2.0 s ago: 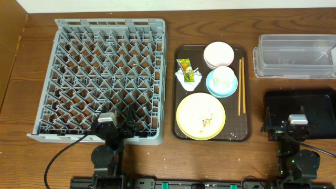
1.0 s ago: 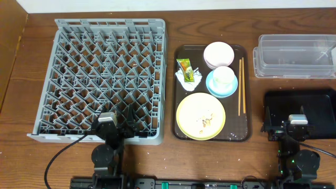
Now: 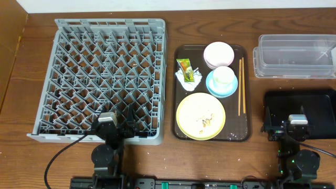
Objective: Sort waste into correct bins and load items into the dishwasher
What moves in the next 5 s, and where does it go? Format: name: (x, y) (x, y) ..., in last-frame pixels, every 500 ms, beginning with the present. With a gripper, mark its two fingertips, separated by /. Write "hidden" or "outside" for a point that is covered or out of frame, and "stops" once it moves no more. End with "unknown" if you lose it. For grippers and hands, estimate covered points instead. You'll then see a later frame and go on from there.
left gripper: (102, 107)/(131, 105) (102, 107)/(131, 105) (138, 107)/(152, 112) (140, 105)/(155, 114) (115, 104)/(131, 105) (91, 102)/(108, 117) (91, 103)/(107, 118) stops
right gripper: (268, 107)/(302, 107) (268, 107)/(302, 107) (268, 107)/(302, 107) (268, 107)/(302, 107) (268, 107)/(302, 107) (271, 107)/(304, 105) (285, 109)/(314, 97) (275, 82)/(301, 64) (233, 44)/(248, 25) (203, 53)/(210, 40) (189, 66)/(206, 61)

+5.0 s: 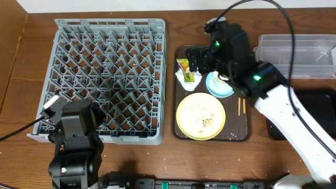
green and yellow snack wrapper: (185, 70) (185, 70) (185, 70) (190, 61) (212, 15) hidden hidden hidden (298, 66) stops
right gripper: (189, 66)/(206, 61) (185, 75)/(198, 68) (185, 74)/(195, 69) (189, 65)/(196, 61) (210, 23)/(216, 20) (281, 29)/(285, 26) (269, 32)/(275, 27) (235, 32)/(242, 25) (190, 55)/(200, 46) (184, 83)/(196, 76) (196, 81)/(201, 77)

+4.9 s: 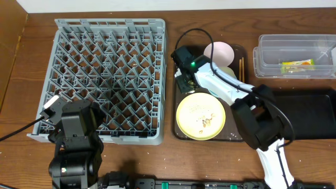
crumpled white napkin: (188, 79) hidden hidden (301, 62) hidden (301, 62) stops
white cup: (224, 77) (224, 77) (224, 77) (224, 77) (224, 77) (224, 77) (224, 77) hidden hidden hidden (170, 29)
right gripper: (186, 84)/(192, 81) (233, 67)/(238, 64) (279, 50)/(284, 47) (295, 43)/(307, 38) (233, 48)/(243, 38) (203, 72)/(220, 64) (203, 78)/(221, 71) (211, 83)/(225, 77) (212, 85)/(220, 81) (205, 71)/(210, 68) (168, 32)/(171, 28)

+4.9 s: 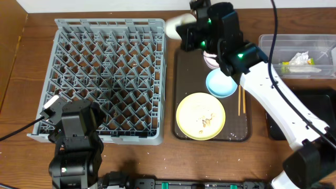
white cup: (180, 26) (132, 41) (109, 55) (101, 66) (102, 71) (98, 72) (101, 75) (108, 73) (119, 80) (122, 81) (122, 81)
right gripper: (177, 29)/(180, 25) (134, 41)/(136, 38) (112, 54)/(114, 51) (103, 65)/(105, 63) (104, 69)/(106, 67) (101, 70)/(103, 68) (104, 73)/(106, 71) (113, 72)/(116, 68) (133, 63)/(138, 53) (143, 51)/(150, 44) (194, 49)/(207, 45)

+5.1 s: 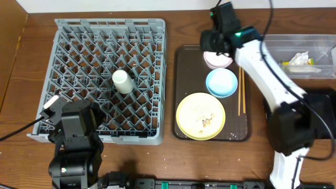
pale pink bowl: (218, 55) hidden hidden (132, 14) (113, 44) (118, 40) (119, 41) (114, 23) (101, 38) (108, 43) hidden
right gripper: (204, 48)/(218, 45) (203, 64)/(216, 60) (202, 51)/(207, 49) (131, 20)/(135, 18) (103, 45)/(106, 43) (107, 41)/(111, 39) (108, 42)/(112, 40) (103, 27)/(106, 24) (91, 43)/(94, 40) (98, 47)/(102, 44) (103, 46)/(106, 44)

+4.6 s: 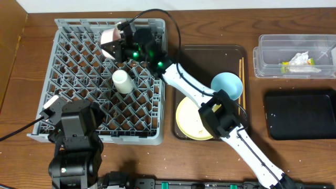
pale pink bowl: (111, 43) hidden hidden hidden hidden (125, 49) (125, 51) (125, 51) (125, 50) (124, 48) (123, 48)
right gripper: (101, 46)/(104, 44) (104, 47)/(107, 44) (106, 47)/(110, 44) (109, 47)/(113, 44) (121, 49)/(127, 42) (124, 48)/(131, 38) (115, 41)/(121, 32) (116, 49)/(122, 40) (121, 54)/(126, 45) (130, 46)/(136, 37) (116, 43)/(122, 34)

